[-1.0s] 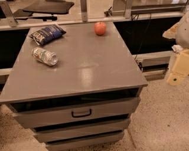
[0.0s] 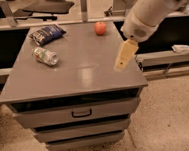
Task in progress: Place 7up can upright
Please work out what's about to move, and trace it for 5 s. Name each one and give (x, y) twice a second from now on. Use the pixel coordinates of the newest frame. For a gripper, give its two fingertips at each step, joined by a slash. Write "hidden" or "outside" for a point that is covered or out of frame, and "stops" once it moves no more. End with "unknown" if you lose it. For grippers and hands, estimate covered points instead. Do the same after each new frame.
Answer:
white and green 7up can: (45, 56) (45, 56) (45, 56) (45, 56) (45, 56) (45, 56) (45, 56) (45, 56) (45, 56) (48, 53) (50, 52)
robot gripper with yellow fingers: (118, 70)/(122, 30) (90, 60)/(98, 26) (74, 55)/(84, 24) (62, 54)/(74, 25) (49, 54)/(62, 29) (41, 56)/(57, 35) (36, 58)/(55, 38) (34, 60)/(55, 41) (34, 63)/(51, 46) (40, 61)/(49, 49) (41, 59)/(50, 47)

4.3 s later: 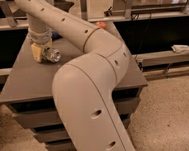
white and green 7up can: (47, 54) (49, 52) (51, 51) (50, 52) (45, 49) (61, 40) (65, 40) (64, 44) (63, 49) (64, 55) (67, 58)
robot gripper with yellow fingers: (39, 62)/(49, 49) (41, 59)/(50, 48) (42, 57)/(51, 46) (40, 57)/(48, 46) (34, 51)/(41, 40) (50, 40)/(56, 29) (55, 39)/(60, 28) (54, 44)/(60, 33) (54, 49)/(59, 38) (54, 56)/(60, 44) (56, 62)/(64, 44)

